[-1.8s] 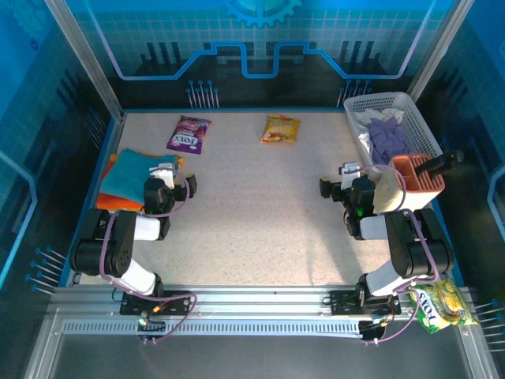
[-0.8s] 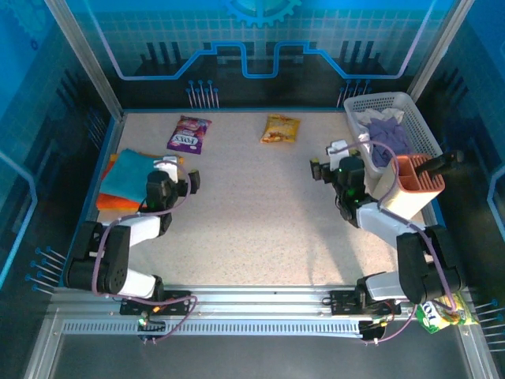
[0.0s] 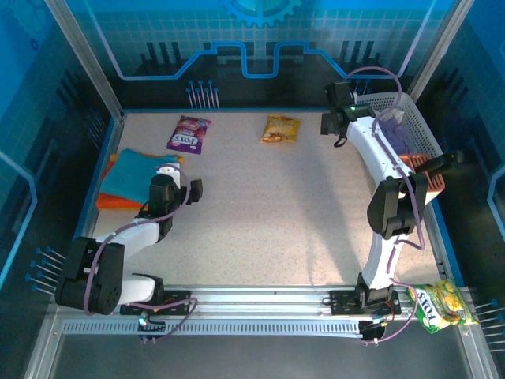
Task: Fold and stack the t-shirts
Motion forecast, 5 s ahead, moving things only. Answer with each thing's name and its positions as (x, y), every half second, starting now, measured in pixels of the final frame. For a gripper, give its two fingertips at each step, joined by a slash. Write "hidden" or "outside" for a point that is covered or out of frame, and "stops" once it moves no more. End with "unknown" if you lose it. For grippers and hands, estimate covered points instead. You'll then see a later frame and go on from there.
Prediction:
white t-shirt: (376, 128) (376, 128) (376, 128) (376, 127) (367, 131) (355, 136) (344, 140) (343, 141) (344, 141) (346, 141) (354, 143)
white plastic laundry basket: (392, 131) (392, 131) (392, 131) (392, 131) (390, 131) (386, 132) (383, 133) stops
purple t-shirt: (389, 141) (389, 141) (389, 141) hidden hidden hidden (380, 138) stops
robot's right gripper: (332, 127)/(359, 128) (356, 138)/(375, 140) (364, 142)/(370, 143) (372, 133)/(372, 133) (390, 108)/(390, 108) (360, 103)/(360, 103) (365, 73)/(365, 73) (326, 130)/(357, 122) (328, 168)/(352, 156) (342, 165)/(356, 155) (362, 143)/(362, 143)

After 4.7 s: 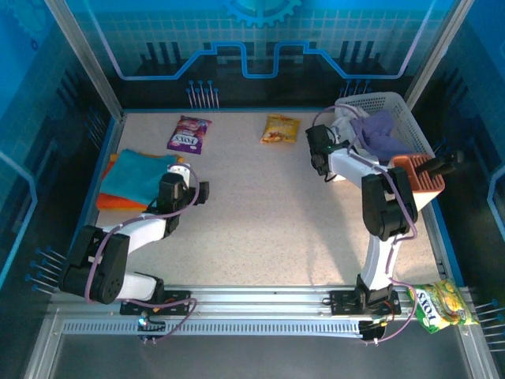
white t-shirt: (346, 141) (359, 144) (354, 126) (323, 150) (292, 175) (260, 200) (263, 200) (264, 200) (264, 200) (264, 200) (259, 201)
white plastic laundry basket: (384, 132) (378, 133) (370, 133) (369, 133) (368, 133) (367, 133) (372, 131) (382, 130) (394, 129) stops
purple t-shirt: (380, 137) (378, 140) (378, 146) (375, 147) (372, 148) (369, 148) (373, 145) (381, 142) (390, 141) stops
robot's left gripper: (176, 181)/(202, 183) (176, 181)/(203, 183) (177, 181)/(204, 183) (177, 181)/(204, 183) (167, 172)/(196, 170) (180, 187)/(206, 185) (190, 195)/(216, 193) (193, 201)/(220, 200) (215, 206)/(239, 211) (276, 210)/(299, 224) (283, 201)/(284, 201)
robot's right gripper: (353, 154)/(355, 153) (365, 130)/(365, 130) (367, 97)/(367, 97) (321, 76)/(321, 75) (272, 122)/(274, 121) (306, 168)/(331, 163) (298, 153)/(322, 154) (315, 135)/(337, 141) (324, 133)/(346, 143) (312, 140)/(338, 149) (323, 178)/(349, 189)

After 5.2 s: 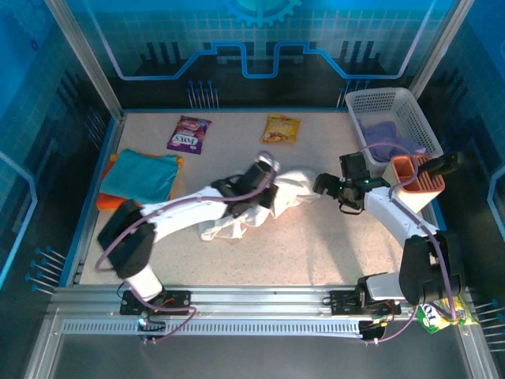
white t-shirt: (256, 202) (241, 199) (240, 195) (249, 179) (261, 186) (293, 212) (293, 212) (291, 210) (289, 208) (277, 208) (269, 214)
robot's left gripper: (268, 188)/(269, 188) (233, 179)/(234, 180) (235, 172)/(236, 172) (229, 149)/(229, 149) (252, 175)/(253, 175) (276, 194)/(296, 197) (224, 233)/(243, 231) (227, 243)/(242, 240) (232, 218)/(233, 218) (207, 234)/(208, 234) (199, 245)/(214, 241)
robot's right gripper: (320, 187)/(345, 197) (288, 195)/(309, 199) (294, 193)/(294, 193) (307, 151)/(307, 151) (327, 149)/(327, 149) (340, 159)/(366, 169) (311, 194)/(338, 197) (299, 199)/(325, 201) (280, 188)/(304, 190) (261, 181)/(284, 183) (290, 194)/(316, 195)

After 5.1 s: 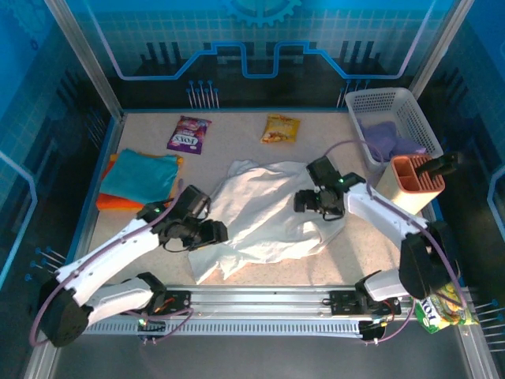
white t-shirt: (267, 216) (267, 216) (264, 215) (259, 213) (259, 213) (260, 213) (261, 213) (264, 215) (273, 222) (281, 228) (281, 228)
robot's left gripper: (208, 244)/(224, 240) (217, 247)/(234, 243) (219, 243)/(234, 240) (219, 243)/(234, 240) (219, 242)/(232, 239) (219, 241)/(231, 238) (217, 240)/(227, 238) (215, 238)/(220, 237) (206, 237)/(209, 237) (194, 245)/(212, 242) (207, 195)/(224, 191)
robot's right gripper: (301, 206)/(326, 208) (316, 242)/(333, 247) (316, 232)/(318, 233) (272, 202)/(294, 197) (308, 226)/(326, 224) (298, 228)/(309, 229) (306, 226)/(306, 226) (352, 218)/(352, 218) (385, 232)/(385, 232) (376, 234)/(393, 245) (331, 208)/(358, 217)

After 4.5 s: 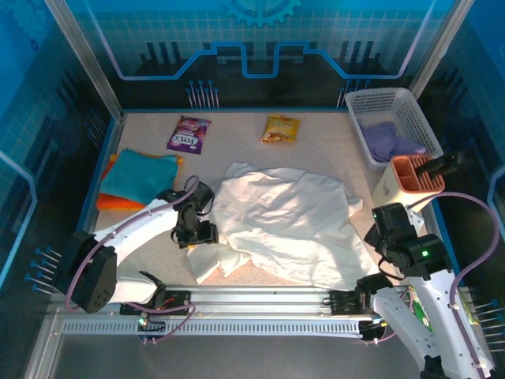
robot's left gripper: (194, 245)/(212, 243) (207, 196)/(224, 191) (221, 165)/(232, 161) (229, 169)/(239, 166) (236, 177)/(237, 177) (242, 204)/(242, 205) (234, 220)/(234, 220) (210, 160)/(211, 160) (191, 181)/(192, 181) (189, 184)/(190, 184) (190, 188)/(190, 188)
robot's right gripper: (376, 234)/(393, 246) (332, 208)/(358, 217) (317, 200)/(342, 205) (317, 199)/(342, 204) (323, 198)/(348, 205) (324, 200)/(349, 208) (323, 202)/(347, 209) (334, 194)/(358, 202) (335, 192)/(352, 197) (343, 194)/(343, 194) (334, 201)/(334, 201)

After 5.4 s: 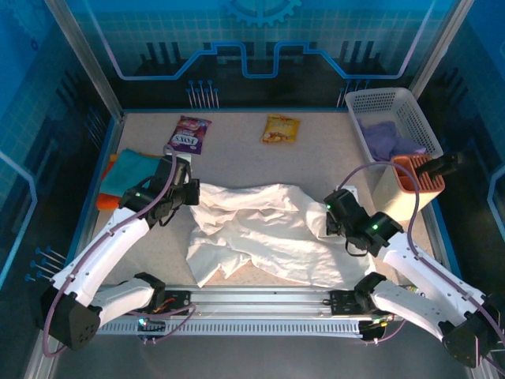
white t-shirt: (278, 238) (276, 238) (275, 238) (275, 238) (275, 239) (277, 240) (277, 240) (277, 240) (277, 240) (277, 238) (271, 220)
robot's left gripper: (191, 187)/(192, 187) (192, 190)/(192, 190) (193, 190)/(193, 190) (196, 190)/(196, 190) (201, 194)/(202, 194) (234, 231)/(242, 232) (205, 215)/(218, 210) (191, 234)/(202, 225) (197, 224)/(204, 218) (204, 194)/(204, 194) (196, 129)/(196, 129)
robot's right gripper: (338, 217)/(339, 217) (291, 251)/(303, 241) (312, 234)/(327, 233) (313, 259)/(320, 260) (318, 248)/(318, 248) (330, 222)/(330, 222) (328, 221)/(328, 221) (326, 220)/(326, 220) (326, 222)/(326, 222) (336, 209)/(336, 209) (345, 160)/(345, 160)

